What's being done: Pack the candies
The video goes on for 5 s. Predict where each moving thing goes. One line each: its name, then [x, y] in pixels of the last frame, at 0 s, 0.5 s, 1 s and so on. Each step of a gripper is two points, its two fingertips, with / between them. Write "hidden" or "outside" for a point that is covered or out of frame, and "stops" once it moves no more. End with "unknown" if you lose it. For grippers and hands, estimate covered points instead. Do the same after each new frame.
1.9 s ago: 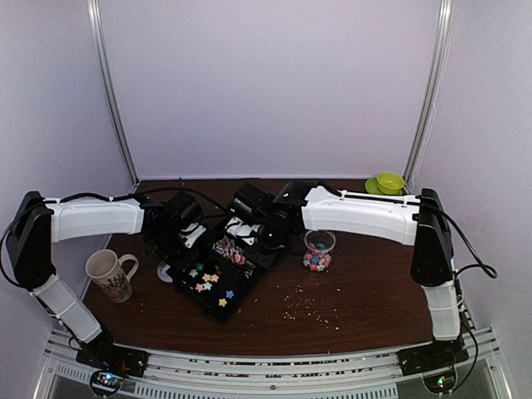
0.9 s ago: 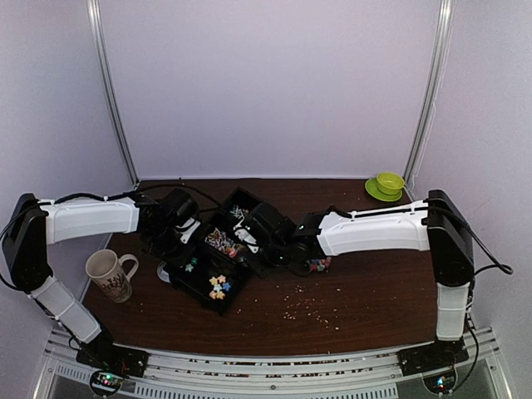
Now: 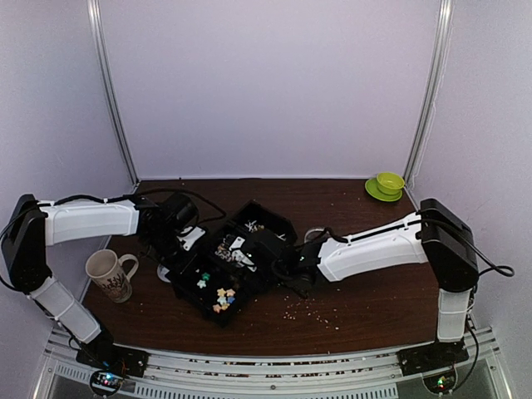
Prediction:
metal scoop: [234, 258] [236, 259] [239, 259] [246, 256] [252, 252] [260, 247] [277, 240] [294, 233] [321, 227] [348, 234] [350, 241]
robot's right gripper: [251, 265]/[253, 263] [250, 269]/[252, 267] [250, 270]/[251, 268] [254, 266]/[256, 263] [257, 256]/[259, 254] [274, 257]/[276, 255] [271, 255]/[273, 253] [282, 244]/[284, 242] [330, 242]/[332, 240] [363, 242]/[365, 240] [361, 250]/[363, 248]

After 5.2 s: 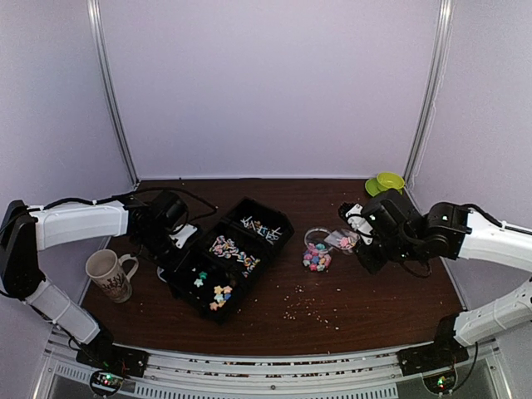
metal scoop: [346, 242] [342, 241] [337, 240] [331, 234] [324, 228] [314, 226] [297, 237] [281, 248] [251, 266] [236, 271] [227, 272]
robot's left gripper: [186, 272]/[187, 273] [186, 272]/[187, 272] [186, 272]/[187, 272] [186, 272]/[187, 272] [186, 272]/[187, 272] [191, 276]/[193, 276] [205, 282]/[206, 281] [192, 280]/[193, 281] stops
robot's right gripper: [358, 248]/[360, 246] [357, 245]/[359, 243] [354, 243]/[356, 241] [352, 240]/[353, 237] [346, 231]/[347, 229] [329, 229]/[331, 226] [318, 226]/[320, 223] [299, 245]/[300, 242] [278, 266]/[278, 263] [272, 262]/[272, 259] [267, 267]/[267, 264]

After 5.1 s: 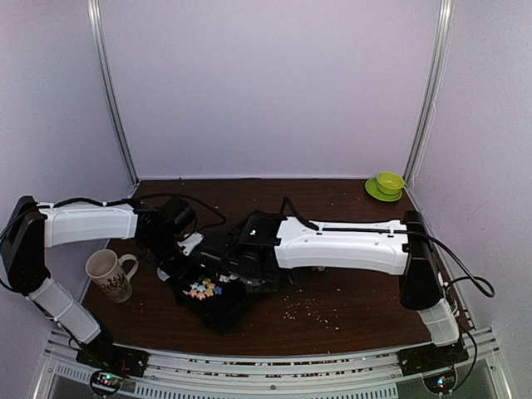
black three-compartment candy tray: [232, 268] [231, 268] [229, 267] [227, 267] [224, 267] [224, 268] [224, 269] [223, 267] [225, 271] [227, 278] [226, 273]
metal scoop: [226, 272] [228, 268] [234, 259] [231, 258] [230, 258] [234, 263] [234, 263] [234, 261] [236, 267] [239, 275] [237, 270]
robot's left gripper: [192, 281]/[193, 281] [191, 280]/[192, 281] [190, 279]/[191, 280] [185, 280]/[186, 281] [182, 278]/[184, 279] [181, 280]/[183, 281] [182, 280]/[183, 280] [182, 278]/[183, 279] [181, 279]/[182, 280] [184, 285]/[185, 286] [183, 279]/[184, 280]
robot's right gripper: [266, 267]/[266, 264] [260, 267]/[260, 264] [253, 261]/[254, 259] [243, 266]/[245, 263] [241, 266]/[243, 264] [242, 273]/[244, 271] [241, 270]/[243, 268] [240, 273]/[242, 272] [242, 274]/[244, 271] [248, 277]/[248, 274] [243, 280]/[244, 278]

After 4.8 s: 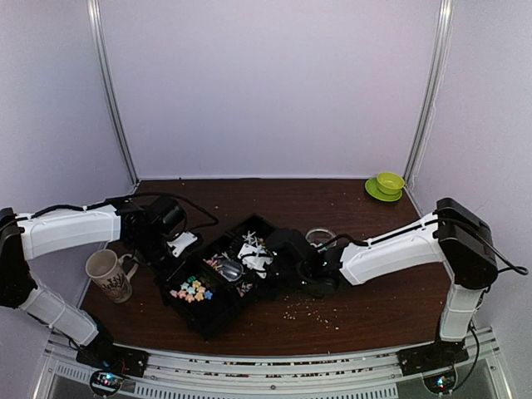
black three-compartment candy tray: [226, 273] [227, 271] [228, 268] [228, 263] stops
metal scoop: [237, 271] [237, 269] [237, 266] [236, 262] [233, 255] [243, 248] [278, 237] [309, 231] [321, 234] [334, 238] [344, 242]
robot's left gripper: [182, 281]/[183, 282] [184, 278]/[185, 278] [184, 277]/[185, 278] [182, 274]/[184, 275] stops
robot's right gripper: [242, 279]/[243, 277] [245, 279]/[246, 277] [246, 275]/[247, 273] [241, 270]/[242, 268] [243, 264]/[245, 262] [254, 258]/[256, 256] [283, 252]/[285, 250] [334, 240]/[336, 238] [362, 240]/[365, 238] [355, 242]/[357, 240] [358, 244]/[360, 242]

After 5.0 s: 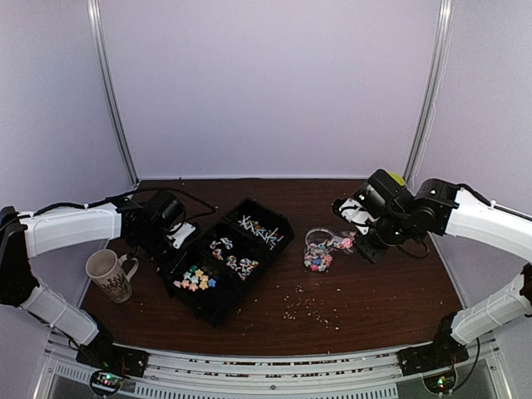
black three-compartment candy tray: [228, 259] [228, 259] [228, 260] [229, 261] [234, 264] [235, 267] stops
metal scoop: [345, 242] [344, 243] [343, 240] [342, 233] [333, 237] [332, 234] stops
robot's left gripper: [183, 270]/[184, 271] [183, 270]/[184, 271] [183, 270]/[184, 271] [183, 272]/[184, 273] [191, 281]/[192, 282] [194, 287]/[195, 287] [193, 288]/[195, 288] [189, 284]/[197, 286] [187, 247]/[198, 250] [203, 238]/[214, 243] [208, 250]/[218, 254]
robot's right gripper: [358, 244]/[360, 242] [360, 244]/[362, 241] [357, 240]/[359, 238] [355, 237]/[356, 235] [346, 242]/[348, 239] stops

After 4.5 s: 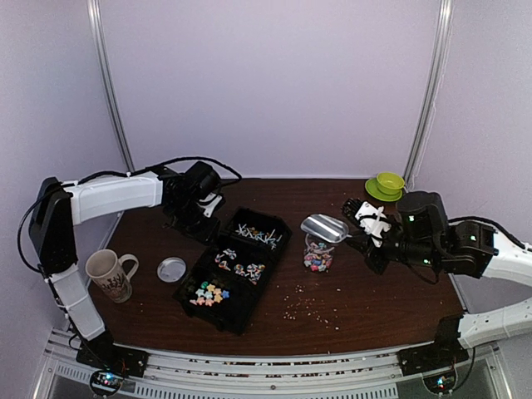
black three-compartment candy tray: [235, 269] [235, 269] [235, 269] [233, 270] [223, 271] [214, 283] [213, 286] [211, 285] [211, 288] stops
metal scoop: [332, 231] [332, 232] [332, 233] [330, 231] [322, 230] [296, 250] [279, 259] [262, 261] [251, 259] [248, 256] [245, 256]
robot's left gripper: [203, 239]/[214, 243] [208, 250]/[218, 255] [212, 256]/[218, 258] [217, 260]/[218, 261] [206, 259]/[207, 260] [196, 271]/[197, 272] [196, 271]/[197, 272] [197, 269]/[198, 270] [198, 272]/[199, 273] stops
robot's right gripper: [347, 240]/[349, 237] [347, 240]/[349, 238] [346, 241]/[348, 239] [346, 241]/[348, 238] [337, 238]/[338, 235] [311, 252]/[312, 249] [297, 262]/[298, 259] [286, 264]/[287, 261] [275, 266]/[276, 263] [263, 261]/[264, 259] [257, 265]/[259, 263]

